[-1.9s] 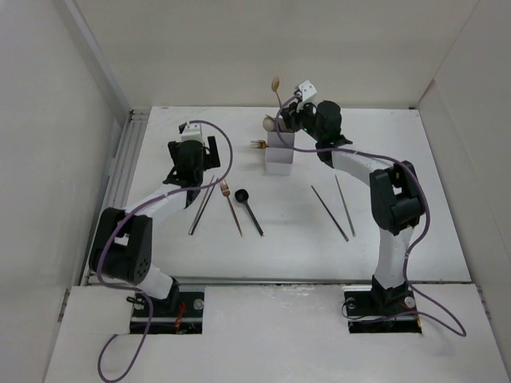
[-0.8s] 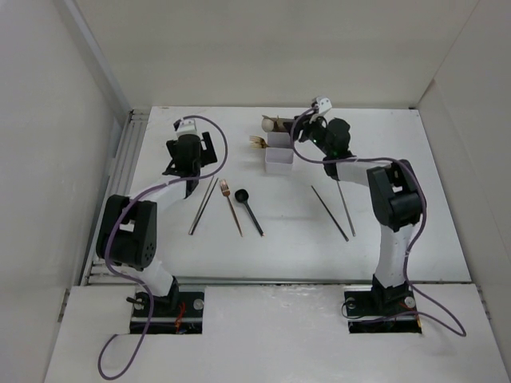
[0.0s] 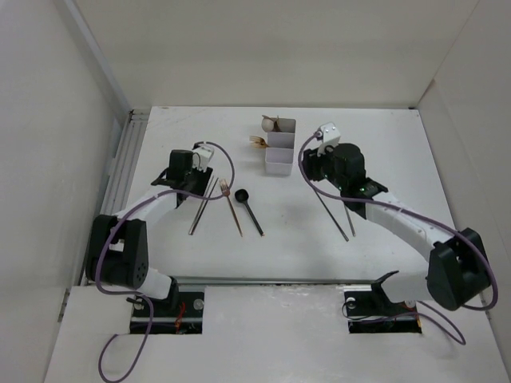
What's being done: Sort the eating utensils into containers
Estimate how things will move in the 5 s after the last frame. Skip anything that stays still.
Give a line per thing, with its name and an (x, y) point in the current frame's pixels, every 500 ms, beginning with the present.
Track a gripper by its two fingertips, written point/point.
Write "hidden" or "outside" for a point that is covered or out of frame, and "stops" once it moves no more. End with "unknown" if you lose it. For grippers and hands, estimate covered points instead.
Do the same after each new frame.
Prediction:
silver chopstick: (201, 205) (201, 205) (201, 205) (197, 204) (196, 191) (200, 162) (250, 118) (282, 123) (292, 138) (297, 152) (298, 159)
robot's left gripper: (189, 182)/(202, 187) (198, 184)/(209, 191) (199, 193)/(207, 198) (197, 196)/(203, 200) (200, 197)/(201, 197) (203, 155)/(205, 156) (249, 111)/(251, 112) (283, 120)/(285, 121) (290, 133)/(291, 134) (289, 143)/(294, 151) (283, 130)/(293, 143)
robot's right gripper: (298, 163)/(312, 157) (307, 170)/(320, 163) (308, 171)/(321, 165) (313, 171)/(326, 165) (321, 170)/(334, 165) (327, 167)/(338, 163) (332, 157)/(341, 153) (329, 140)/(338, 136) (339, 135)/(348, 130) (342, 136)/(352, 130) (345, 147)/(361, 142)

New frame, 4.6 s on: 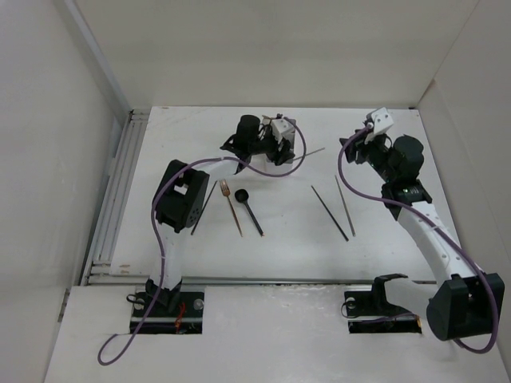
silver chopstick: (345, 206) (345, 206) (345, 206) (345, 206) (345, 206) (349, 197) (377, 136) (349, 128) (314, 129) (293, 127) (287, 125)
robot's left gripper: (288, 142)/(295, 155) (279, 122)/(290, 135) (212, 94)/(232, 99) (174, 123)/(194, 123) (181, 128)/(200, 126) (179, 126)/(198, 124) (182, 128)/(200, 126) (182, 135)/(201, 133) (181, 142)/(200, 140) stops
robot's right gripper: (340, 138)/(354, 130) (347, 151)/(360, 148) (341, 174)/(349, 173) (334, 193)/(343, 192) (339, 201)/(345, 201) (347, 198)/(347, 198) (380, 135)/(380, 135) (324, 117)/(324, 117) (302, 135)/(302, 135) (291, 125)/(291, 125) (287, 123)/(287, 123)

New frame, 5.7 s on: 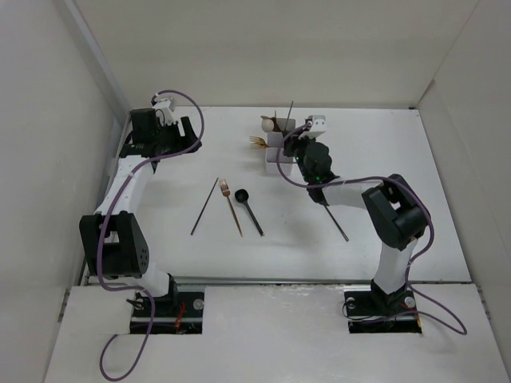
silver chopstick: (285, 132) (291, 149) (295, 161) stops
black chopstick: (204, 206) (204, 206) (204, 206) (204, 206) (200, 203) (192, 189) (226, 145) (278, 123) (295, 136) (296, 144) (297, 148)
robot's left gripper: (182, 145)/(200, 143) (182, 145)/(200, 143) (184, 151)/(200, 152) (195, 197)/(208, 203) (198, 199)/(204, 202) (194, 196)/(196, 197) (214, 125)/(216, 126) (289, 130)/(290, 132) (297, 129)/(298, 131) (296, 138)/(299, 144) (290, 133)/(297, 143)
robot's right gripper: (284, 131)/(284, 131) (279, 132)/(288, 131) (276, 112)/(293, 109) (314, 94)/(342, 86) (333, 109)/(362, 99) (340, 115)/(371, 106) (343, 116)/(375, 108) (353, 104)/(386, 94) (367, 102)/(401, 92) stops

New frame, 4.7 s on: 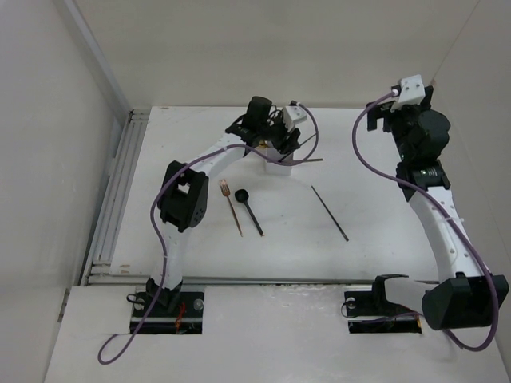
black chopstick: (330, 213) (330, 213) (330, 213) (330, 213) (325, 213) (315, 211) (298, 192) (283, 126) (285, 123) (283, 131) (296, 146)
robot's left gripper: (295, 135)/(300, 146) (276, 119)/(285, 127) (203, 117)/(215, 117) (196, 131)/(208, 130) (190, 133)/(201, 131) (190, 133)/(201, 131) (190, 132)/(201, 130) (189, 134)/(201, 132) (188, 136)/(200, 133) stops
robot's right gripper: (371, 102)/(405, 92) (381, 119)/(385, 118) (337, 195)/(347, 193) (322, 213)/(332, 210) (323, 210)/(323, 210) (312, 211)/(312, 211) (295, 192)/(295, 192) (278, 127)/(278, 127) (286, 121)/(286, 121) (284, 130)/(284, 130) (283, 142)/(289, 144)

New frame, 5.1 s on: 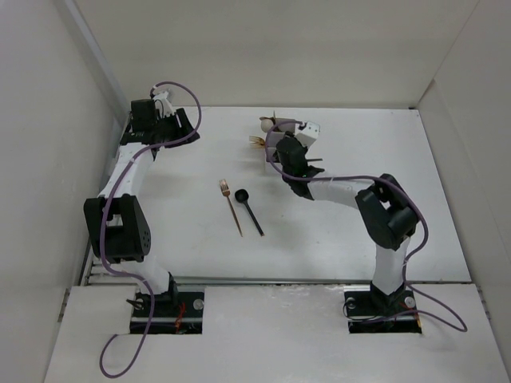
copper fork: (232, 207) (232, 207) (232, 207) (232, 207) (227, 202) (217, 184) (230, 133) (265, 98) (277, 116) (272, 127) (267, 137)
robot's left gripper: (186, 138)/(198, 135) (188, 139)/(199, 137) (210, 189)/(228, 194) (220, 199)/(235, 204) (224, 200)/(231, 202) (217, 189)/(219, 189) (227, 103)/(229, 104) (270, 101)/(272, 102) (281, 102)/(283, 103) (278, 120)/(280, 120) (268, 114)/(281, 119)
robot's right gripper: (282, 143)/(291, 146) (283, 135)/(296, 139) (298, 122)/(324, 124) (320, 127)/(346, 130) (328, 128)/(354, 130) (340, 126)/(367, 128) (346, 114)/(373, 116) (345, 111)/(372, 113) (347, 105)/(375, 104) (352, 99)/(381, 97) (335, 100)/(368, 92)

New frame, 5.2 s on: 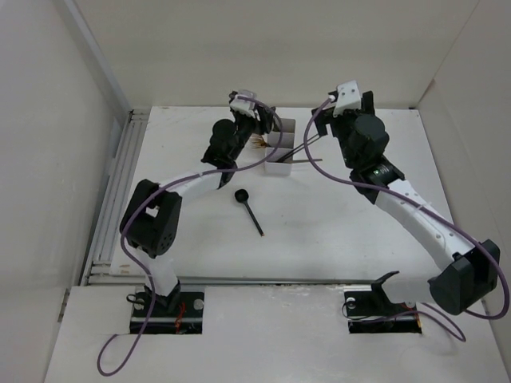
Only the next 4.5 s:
black spoon: (249, 211) (249, 211) (249, 211) (249, 209) (252, 171) (265, 126) (279, 103) (281, 105) (277, 111) (274, 116)
robot's left gripper: (259, 102)/(273, 106) (218, 91)/(237, 95) (170, 135)/(191, 133) (167, 146)/(189, 144) (167, 147)/(189, 143) (157, 148)/(177, 143) (161, 138)/(182, 132) stops
robot's right gripper: (322, 108)/(354, 97) (284, 140)/(306, 123) (248, 203)/(257, 191) (248, 213)/(254, 205) (249, 200)/(250, 199) (273, 95)/(274, 95) (280, 102)/(281, 101) (277, 101)/(278, 100) (274, 107)/(286, 100) (296, 67)/(322, 57)

